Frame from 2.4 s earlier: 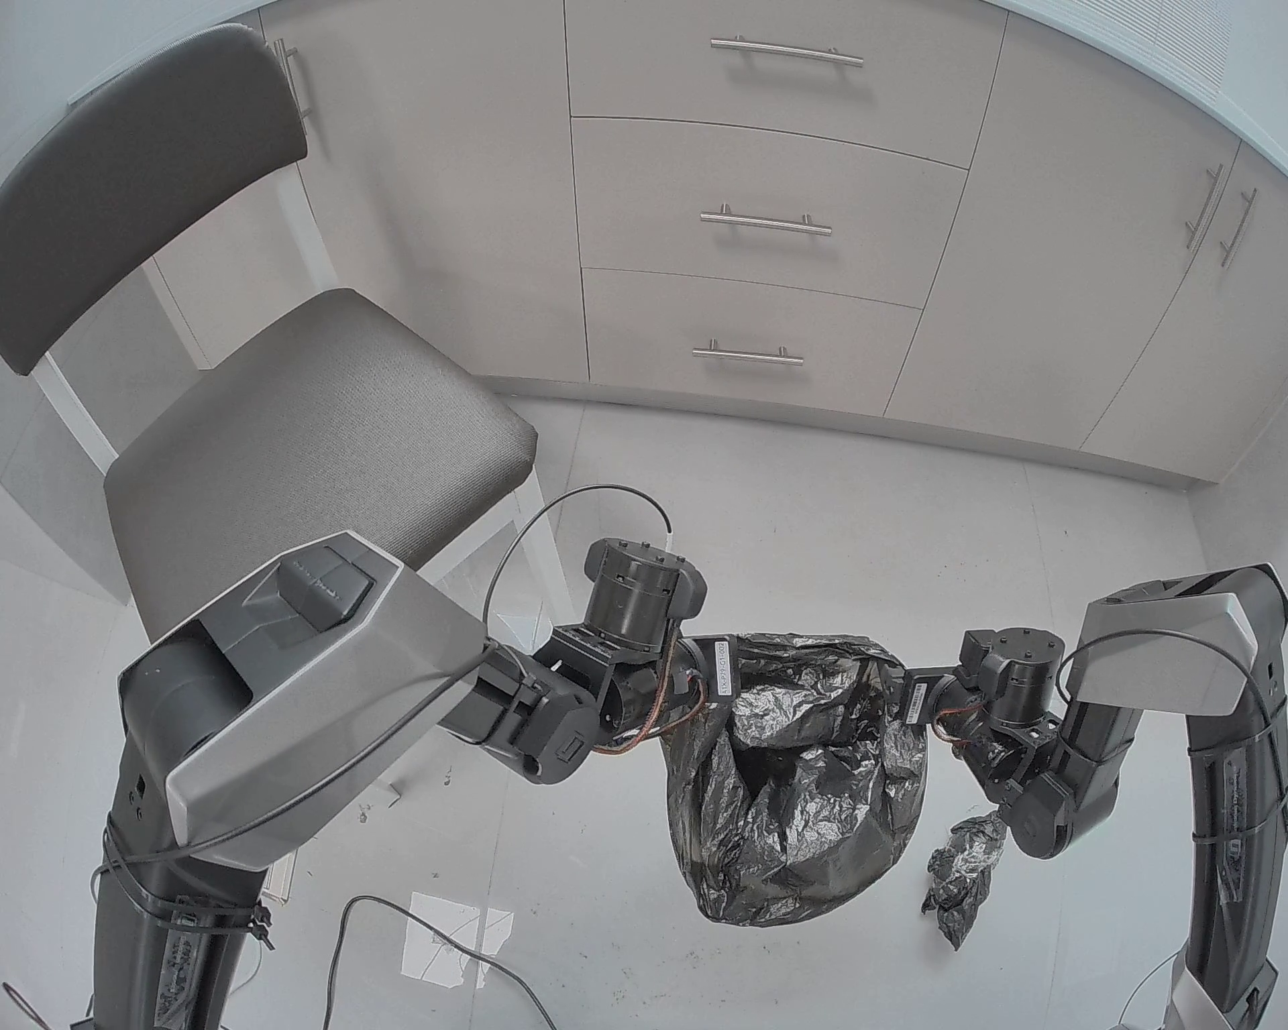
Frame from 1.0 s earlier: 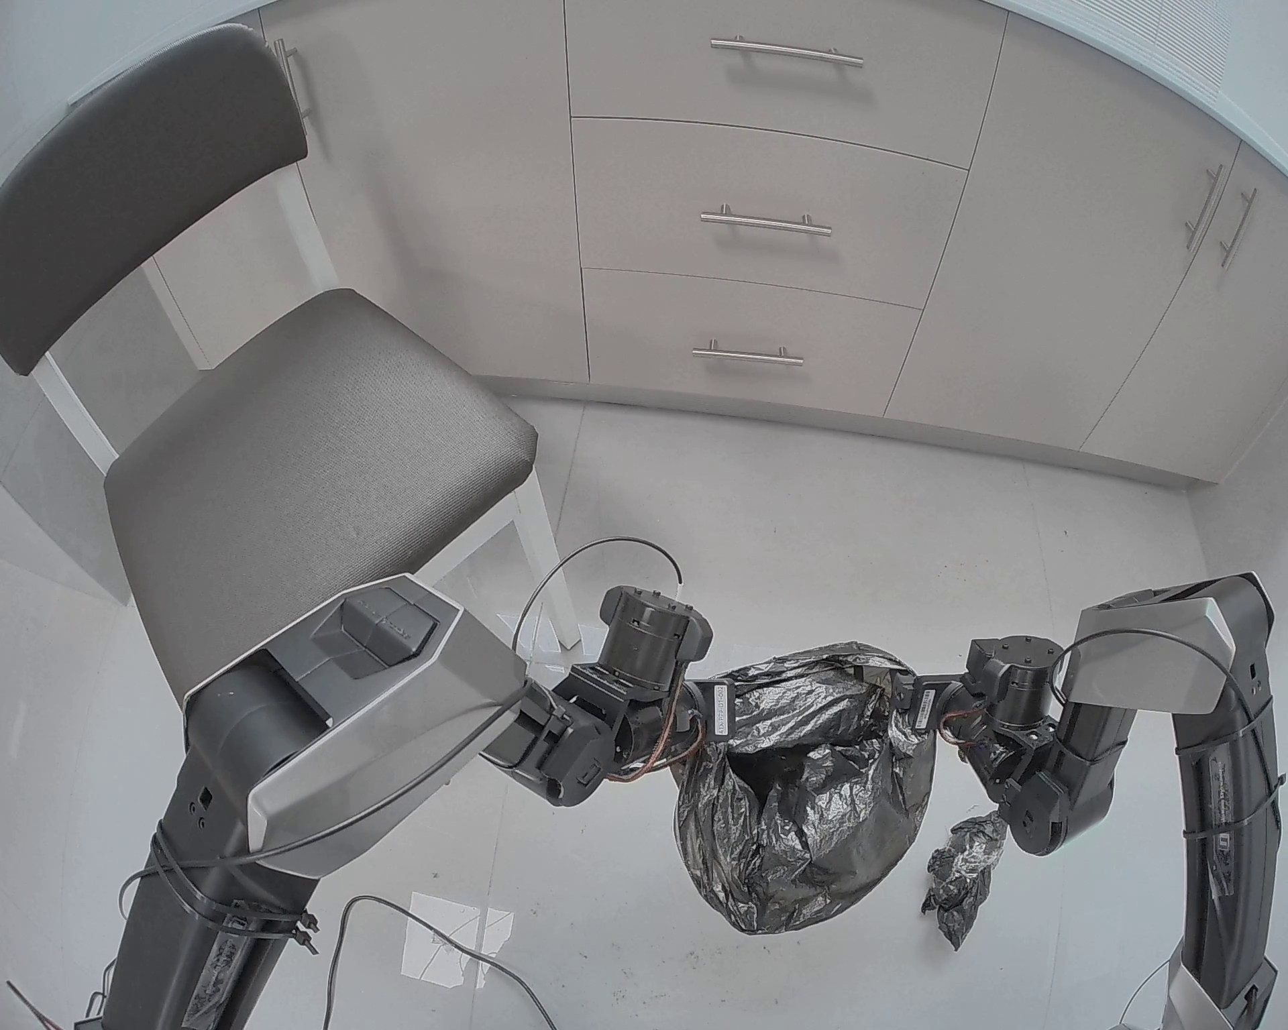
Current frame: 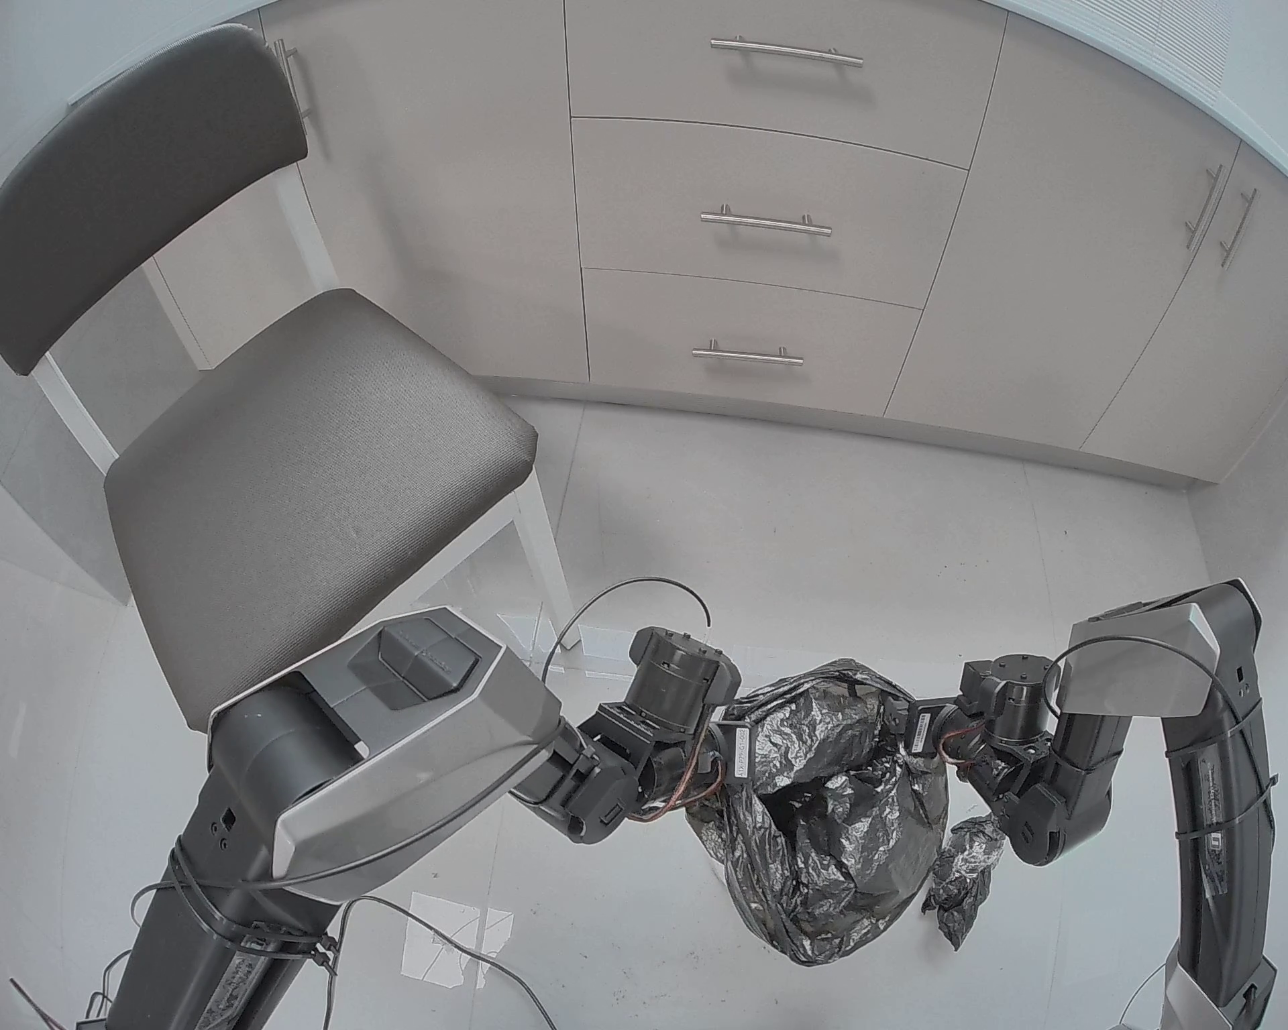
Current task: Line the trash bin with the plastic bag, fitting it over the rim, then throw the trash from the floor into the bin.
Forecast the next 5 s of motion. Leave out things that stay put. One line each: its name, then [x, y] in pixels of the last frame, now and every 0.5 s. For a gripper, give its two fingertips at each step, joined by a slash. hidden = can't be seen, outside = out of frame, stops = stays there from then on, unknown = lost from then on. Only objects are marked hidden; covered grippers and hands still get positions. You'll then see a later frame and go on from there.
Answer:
robot's left gripper: [724, 742]/[729, 742] [699, 758]/[704, 758] [688, 770]/[693, 770] [688, 770]/[692, 771] [680, 773]/[685, 773] [659, 776]/[701, 782] [622, 802]/[722, 829] [592, 804]/[692, 837] [579, 818]/[679, 852] [613, 814]/[709, 848] [628, 803]/[723, 828]

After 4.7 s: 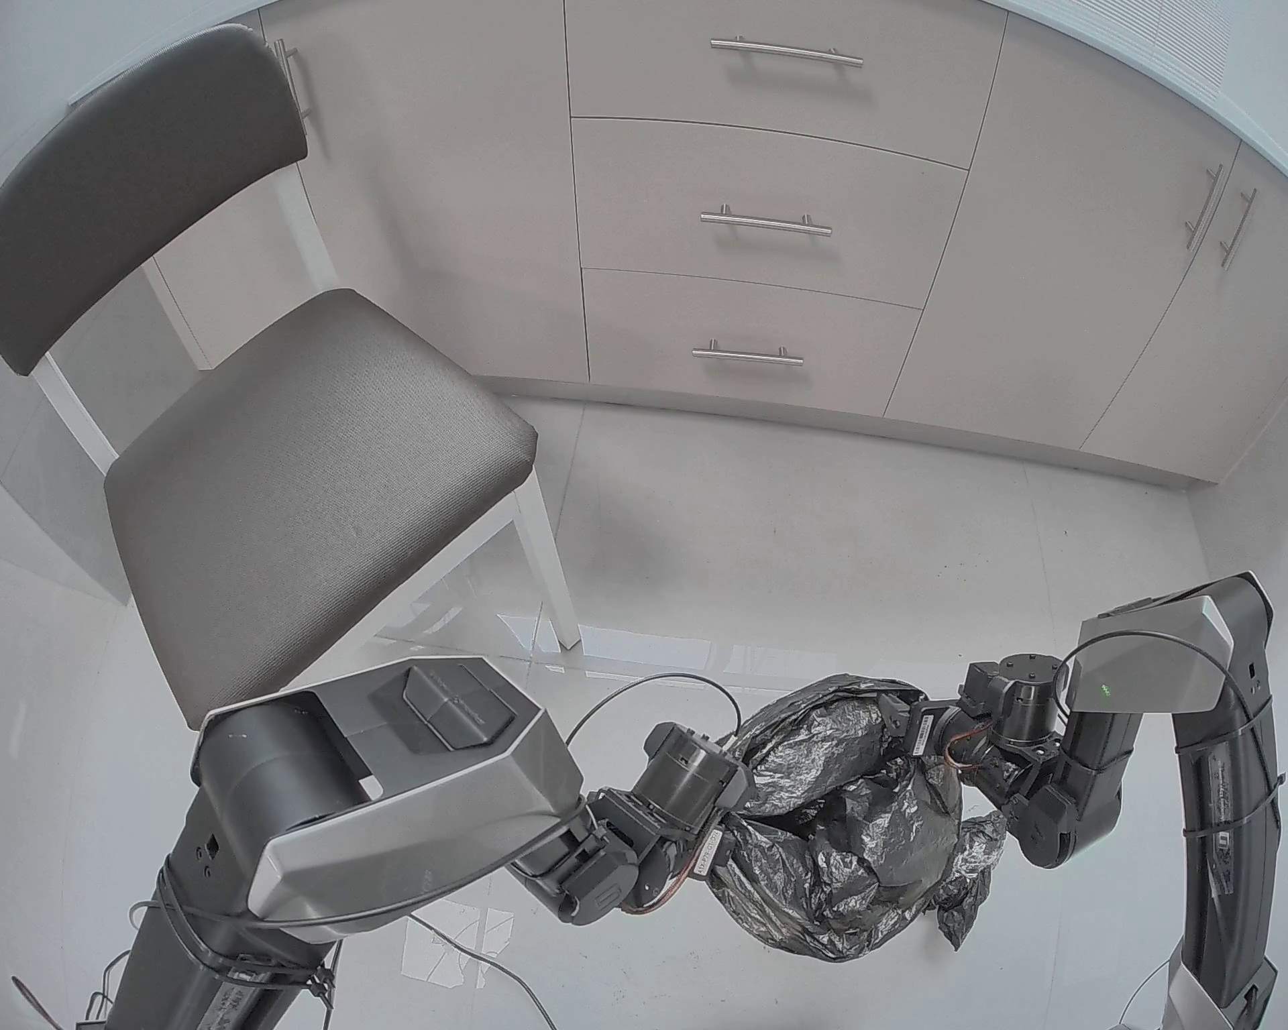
robot's left gripper: [621, 804]/[716, 836] [632, 801]/[729, 818] [639, 799]/[736, 812] [639, 789]/[735, 800] [638, 789]/[734, 801] [638, 789]/[735, 801] [638, 789]/[735, 801] [643, 781]/[740, 789] [627, 769]/[723, 773] [597, 794]/[693, 804] [593, 813]/[684, 845]
robot's right gripper: [885, 690]/[961, 687] [884, 693]/[960, 688] [874, 686]/[949, 677] [836, 702]/[916, 686] [826, 683]/[905, 668] [826, 666]/[903, 654] [829, 666]/[905, 655] [823, 685]/[898, 666] [837, 678]/[911, 662] [841, 699]/[913, 686] [843, 697]/[914, 684]

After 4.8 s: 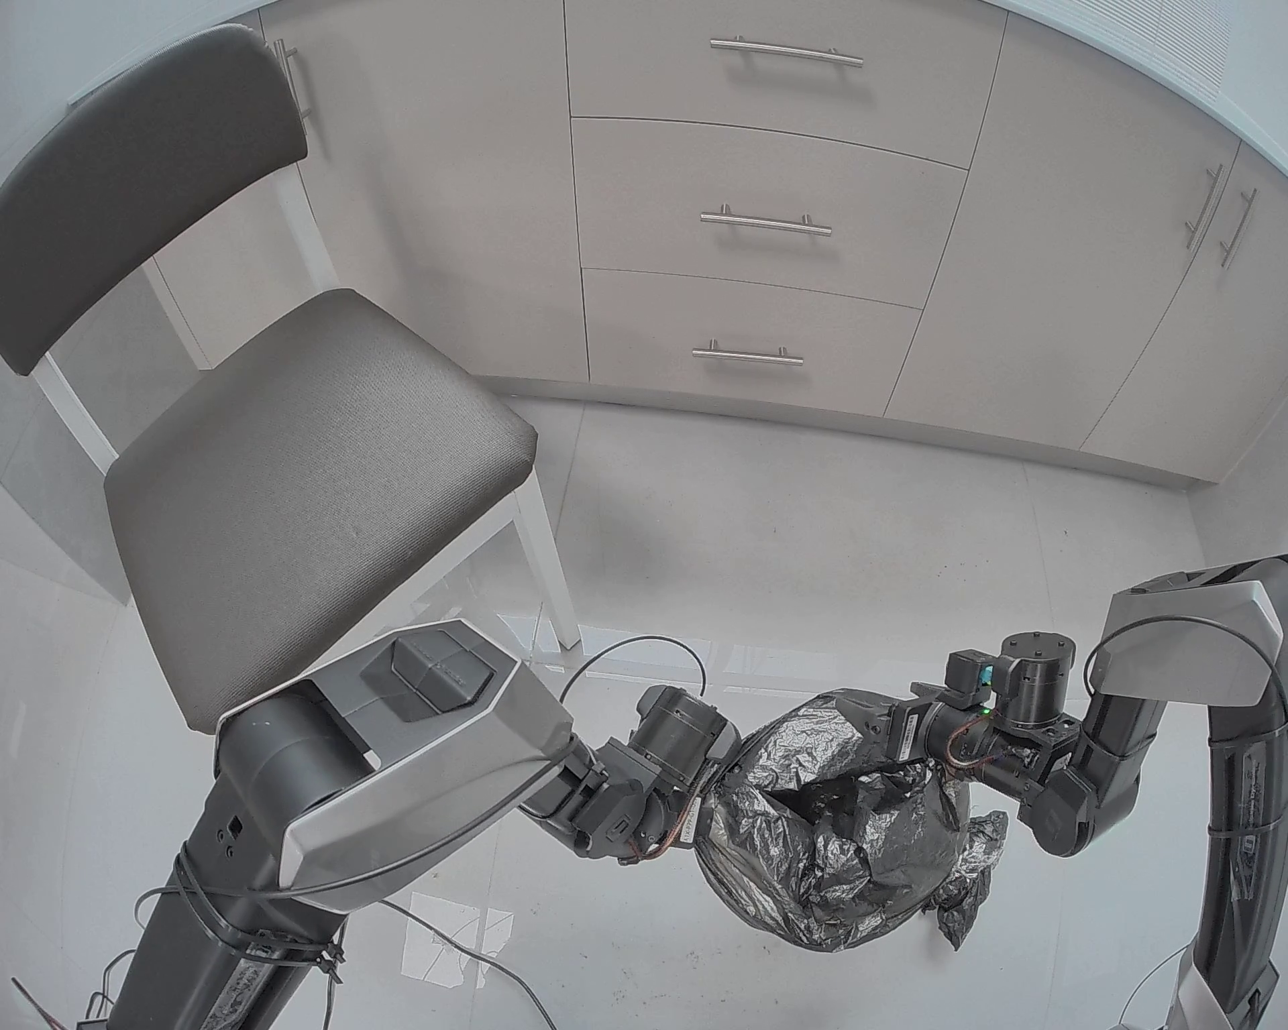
robot's left gripper: [596, 803]/[691, 820] [587, 818]/[677, 854] [627, 774]/[721, 794] [616, 790]/[709, 808] stops
robot's right gripper: [841, 698]/[913, 685] [850, 699]/[921, 687] [894, 724]/[965, 715] [926, 804]/[997, 796] [918, 842]/[989, 829] [905, 840]/[979, 821] [852, 853]/[931, 828] [823, 832]/[902, 809] [799, 831]/[877, 809] [809, 853]/[888, 831] [808, 822]/[889, 802]

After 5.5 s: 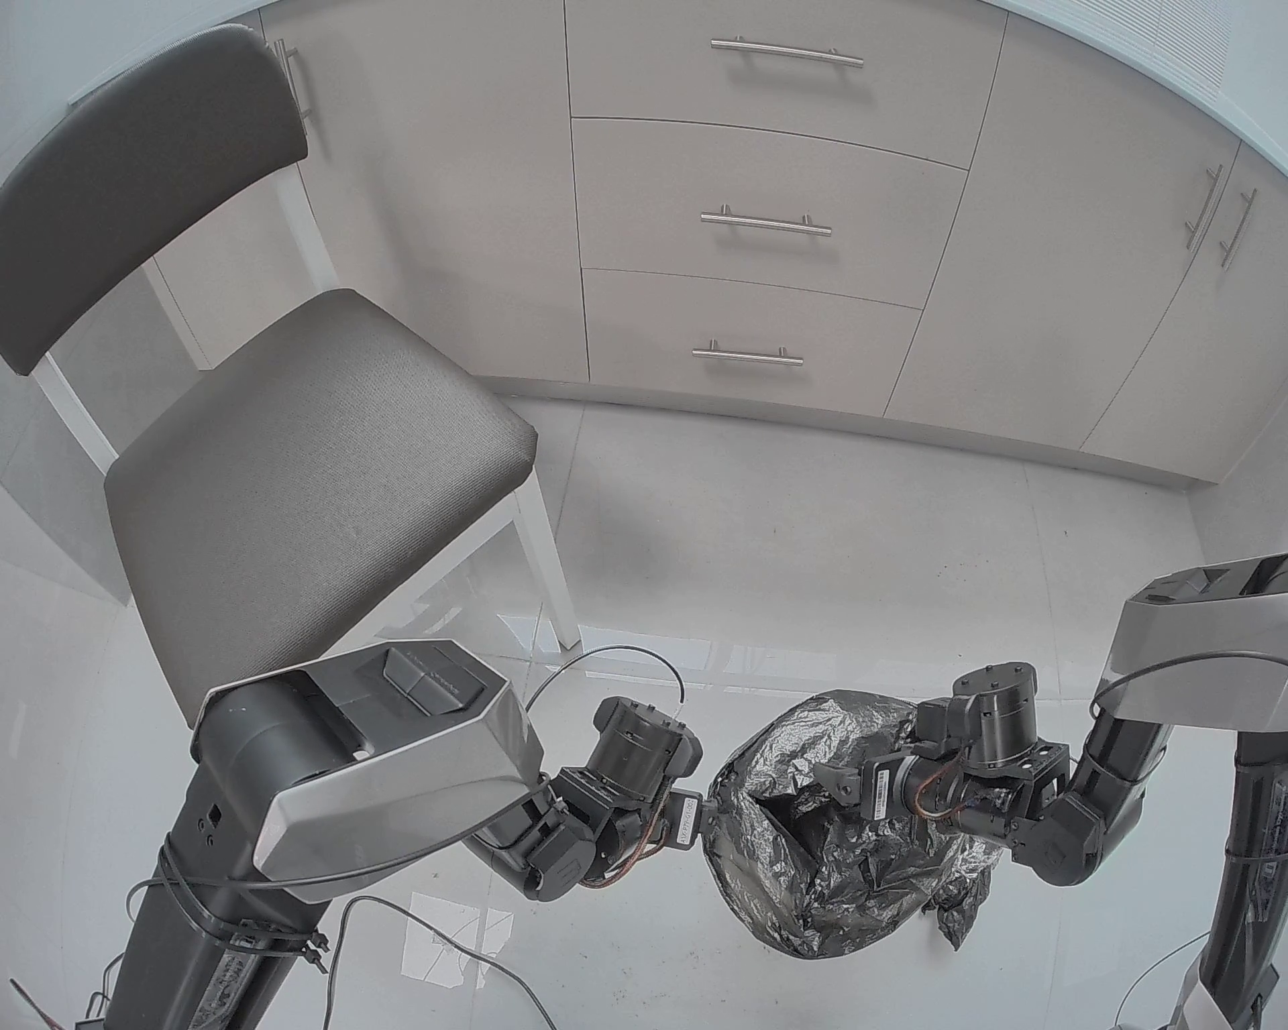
robot's left gripper: [616, 789]/[709, 808] [616, 788]/[709, 806] [616, 788]/[709, 806] [616, 788]/[709, 806] [616, 788]/[709, 806] [621, 791]/[714, 806] [567, 771]/[669, 787] [334, 655]/[445, 665] [96, 684]/[191, 690] [8, 839]/[83, 858] [20, 858]/[102, 880]
robot's right gripper: [820, 767]/[904, 749] [821, 736]/[902, 725] [813, 746]/[892, 736] [797, 742]/[875, 732] [802, 756]/[882, 744] [846, 778]/[930, 758] [969, 746]/[1047, 737] [1051, 704]/[1123, 709] [1092, 673]/[1158, 690] [1091, 643]/[1156, 662] [1043, 607]/[1109, 629]

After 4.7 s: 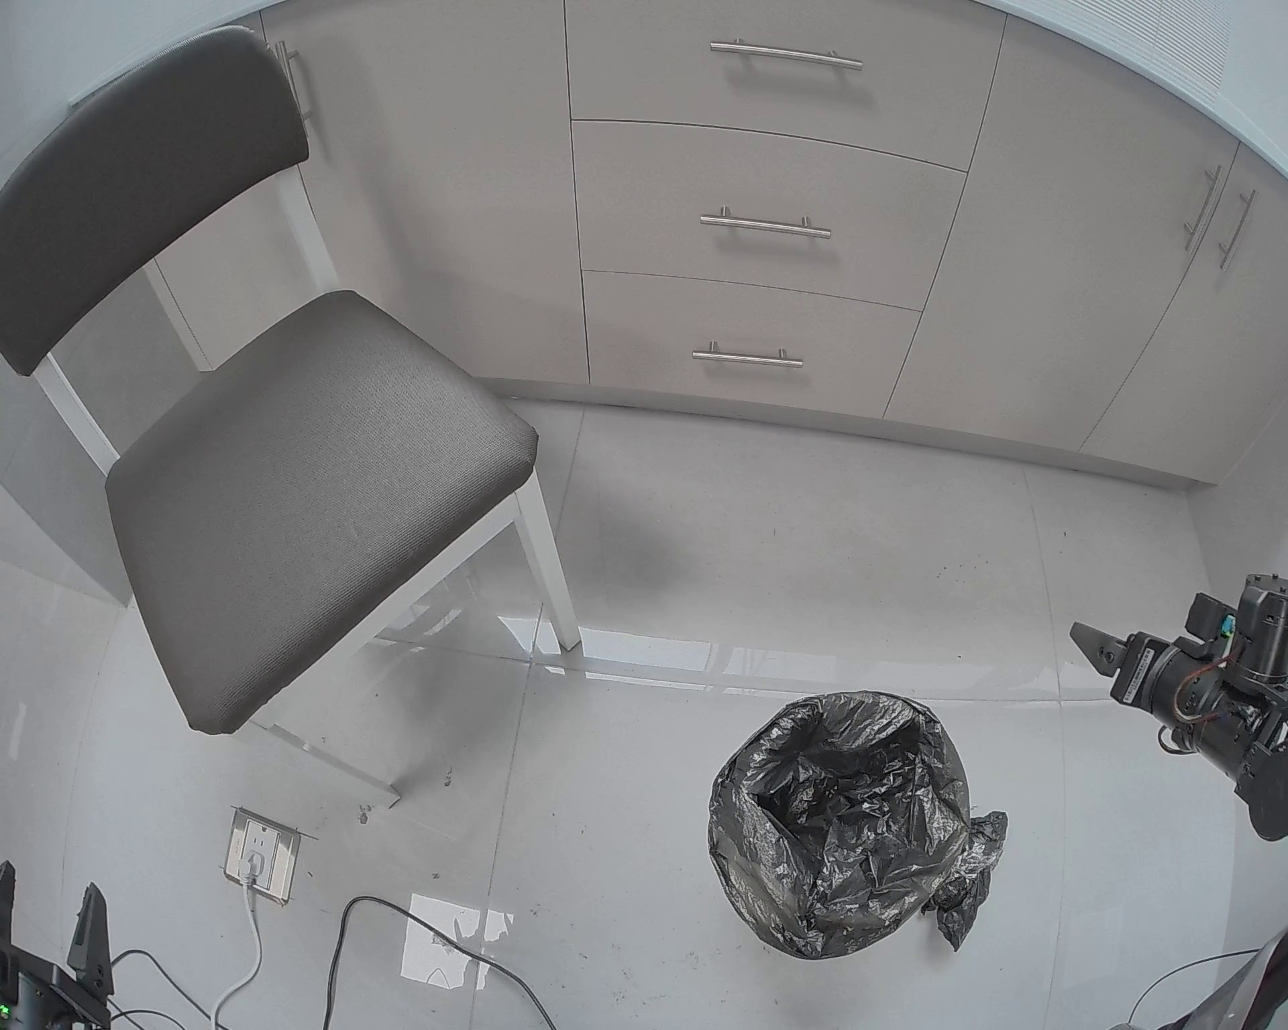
small crumpled black plastic wad: [964, 875] [964, 875] [964, 875] [964, 875] [964, 875] [964, 875] [964, 875] [960, 880] [962, 889] [973, 897] [981, 908]
robot's left gripper: [17, 869]/[98, 889] [33, 858]/[118, 889] [56, 863]/[147, 909] stops
robot's right gripper: [1079, 626]/[1144, 647] [1015, 616]/[1079, 638] [982, 656]/[1041, 680] [972, 627]/[1030, 649] [959, 654]/[1021, 661] [949, 720]/[1010, 716] [945, 786]/[1006, 773] [947, 839]/[1008, 821] [949, 849]/[1009, 829] [956, 864]/[1015, 839] [984, 853]/[988, 851]

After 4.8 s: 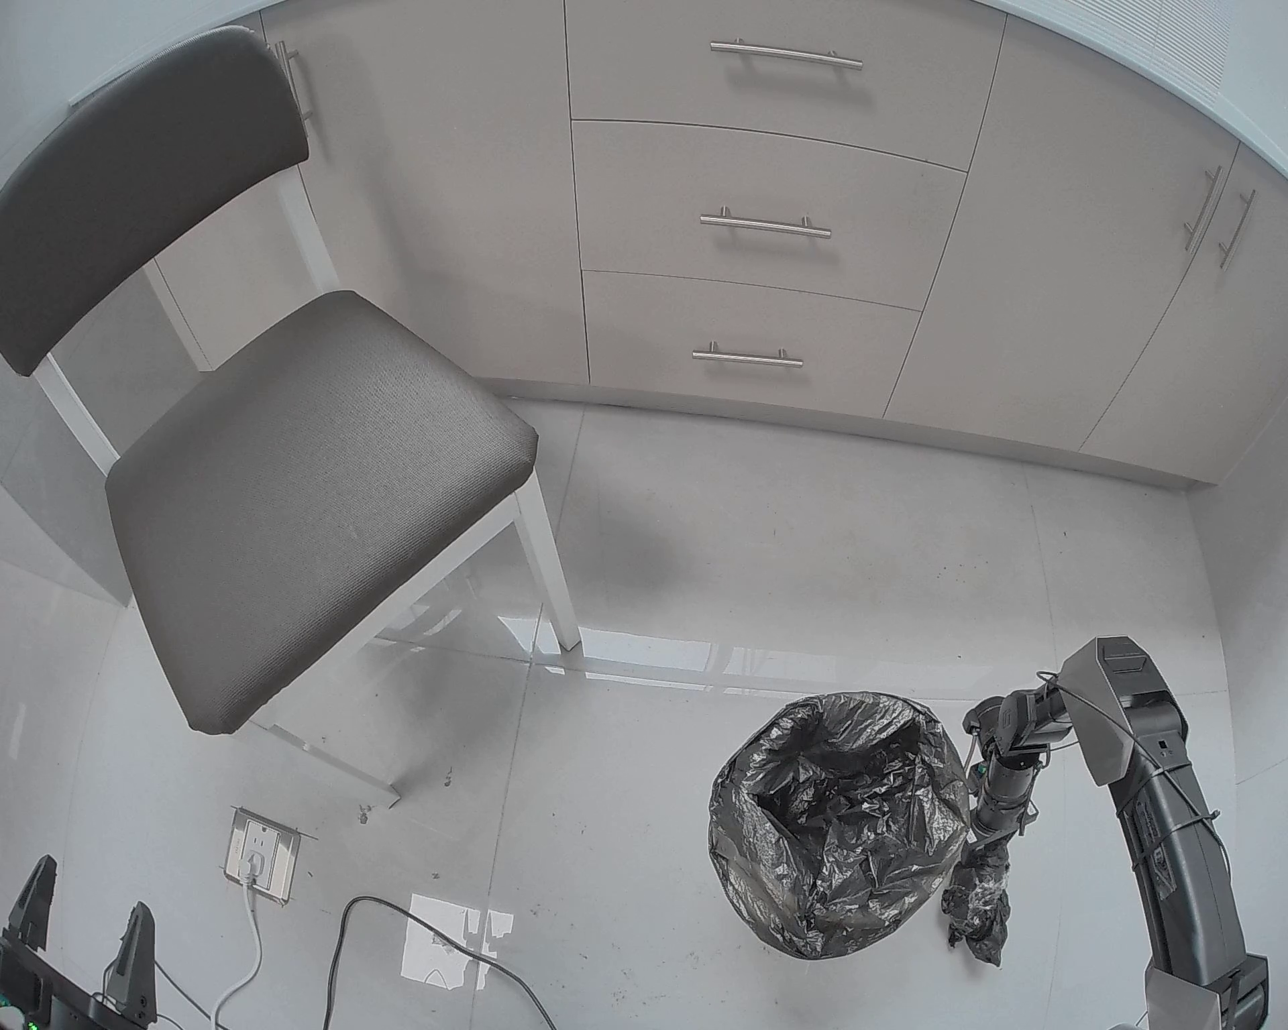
small crumpled black plastic wad: [978, 899] [984, 921] [1026, 930] [1045, 926] [977, 870] [918, 825] [873, 797] [853, 802] [843, 809] stops
robot's right gripper: [971, 859]/[1002, 845] [986, 871]/[990, 870] [1021, 937]/[1025, 936] [1045, 868]/[1048, 867] [996, 810]/[1001, 808] [908, 749]/[914, 747] [866, 721]/[871, 719] [842, 727]/[847, 725] [795, 762]/[888, 721] [835, 726]/[840, 724] [830, 725]/[835, 723]

